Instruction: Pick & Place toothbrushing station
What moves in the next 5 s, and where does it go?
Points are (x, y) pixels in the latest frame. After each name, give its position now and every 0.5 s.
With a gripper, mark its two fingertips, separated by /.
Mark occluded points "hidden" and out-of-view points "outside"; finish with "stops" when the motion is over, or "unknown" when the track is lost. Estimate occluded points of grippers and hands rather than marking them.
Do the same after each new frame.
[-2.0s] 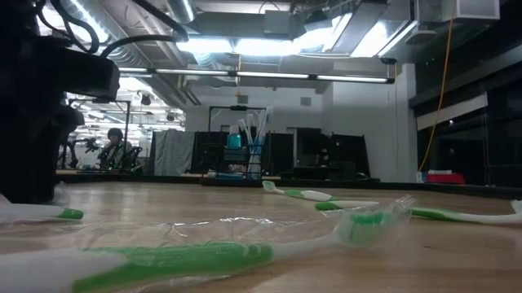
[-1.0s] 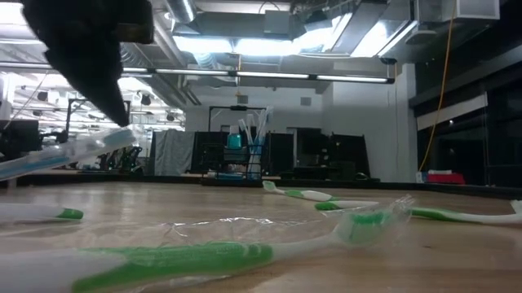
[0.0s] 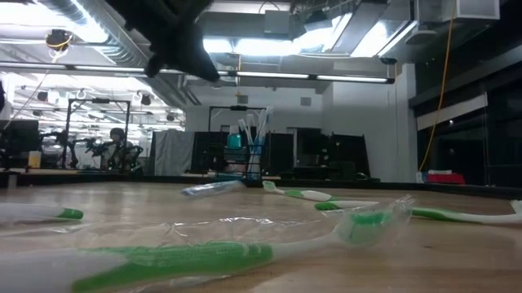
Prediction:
blue toothbrush in plastic wrapper: (214, 188) (214, 188) (214, 188) (212, 188) (208, 188) (205, 177) (242, 128) (249, 88) (252, 102) (251, 117) (252, 133)
robot's left gripper: (218, 81)/(218, 81) (221, 145)/(235, 137) (224, 180)/(239, 175) (223, 181)/(238, 176) (228, 189)/(243, 185) (243, 182)/(243, 182) (258, 86)/(258, 86) (248, 47)/(248, 46) (251, 64)/(251, 64) (249, 75)/(249, 75) (257, 93)/(257, 93)

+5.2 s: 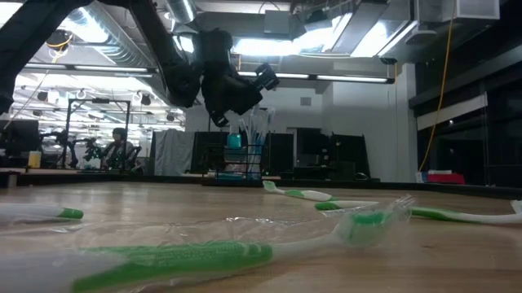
robot's left gripper: (257, 100)/(257, 100) (251, 107)/(251, 107) (249, 94)/(251, 92) (246, 88)/(253, 80) (244, 26)/(253, 20) (201, 70)/(211, 62) (253, 150)/(264, 137) (257, 160)/(266, 151) (261, 178)/(271, 169) (278, 182)/(288, 173) (272, 185)/(282, 177)

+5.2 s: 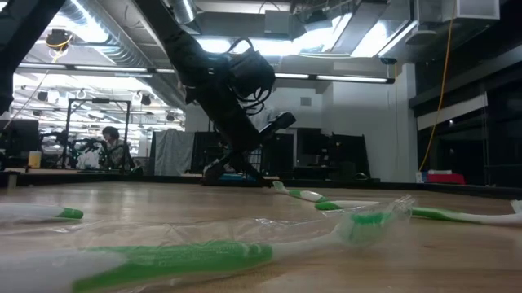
green and white toothbrush: (301, 194) (299, 194) (296, 173) (237, 108) (212, 103) (216, 109) (214, 117) (216, 132) (215, 143) (214, 150) (214, 150)
robot's left gripper: (270, 186)/(280, 178) (274, 190)/(283, 183) (284, 164)/(284, 164) (230, 72)/(230, 72) (198, 72)/(198, 72) (208, 81)/(208, 81) (210, 83)/(210, 83) (214, 99)/(214, 99) (216, 105)/(216, 105) (216, 115)/(216, 115) (214, 115)/(214, 115)

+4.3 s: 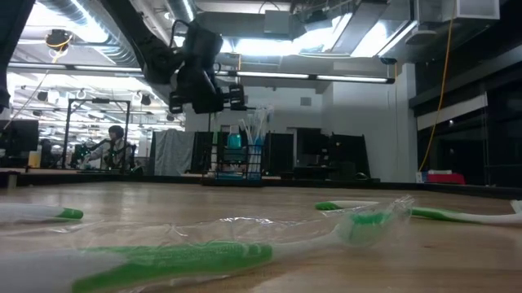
green and white toothbrush: (420, 211) (420, 211) (420, 211) (420, 211) (420, 211) (420, 211) (420, 211) (420, 211) (420, 211) (316, 203) (299, 202)
robot's left gripper: (215, 110)/(215, 110) (214, 115)/(214, 115) (213, 112)/(216, 111) (233, 65)/(240, 63) (232, 48)/(235, 41) (226, 47)/(229, 41) (222, 37)/(224, 29) (218, 37)/(220, 30) (218, 37)/(220, 30) (219, 36)/(221, 29) (219, 41)/(223, 33)
robot's right gripper: outside outside outside outside outside outside outside outside outside (357, 179)/(369, 189) (303, 131)/(311, 142)

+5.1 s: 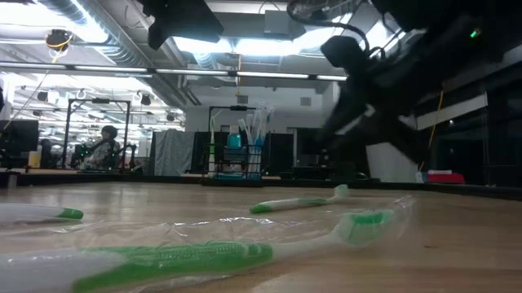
green and white toothbrush: (299, 202) (300, 202) (302, 199) (284, 201) (279, 200) stops
robot's left gripper: (219, 40)/(223, 33) (218, 43)/(223, 36) (218, 42)/(222, 36) (217, 38)/(221, 31) (196, 60)/(201, 55) (182, 66)/(188, 61) (172, 126)/(193, 116) (223, 168)/(249, 149) (233, 178)/(258, 163) (223, 182)/(249, 168) (221, 186)/(247, 173)
robot's right gripper: (320, 140)/(328, 149) (354, 170)/(362, 174) (349, 186)/(361, 191) (268, 190)/(280, 196) (286, 150)/(297, 154) (357, 138)/(367, 144) (410, 60)/(416, 73) (451, 28)/(454, 45) (483, 9)/(484, 30) (481, 9)/(483, 30) (473, 9)/(476, 29)

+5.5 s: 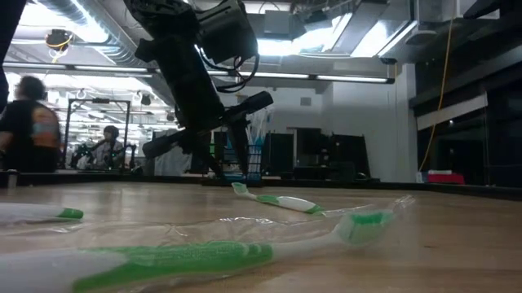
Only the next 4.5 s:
green and white toothbrush: (278, 200) (284, 197) (285, 181) (247, 133) (222, 120) (211, 116) (208, 117) (213, 125) (214, 142) (214, 148)
robot's left gripper: (228, 183)/(244, 175) (244, 197)/(257, 190) (263, 178)/(263, 178) (230, 102)/(230, 102) (215, 80)/(215, 80) (205, 82)/(205, 82) (203, 85)/(203, 85) (211, 91)/(211, 91) (216, 107)/(216, 107) (213, 114)/(213, 114)

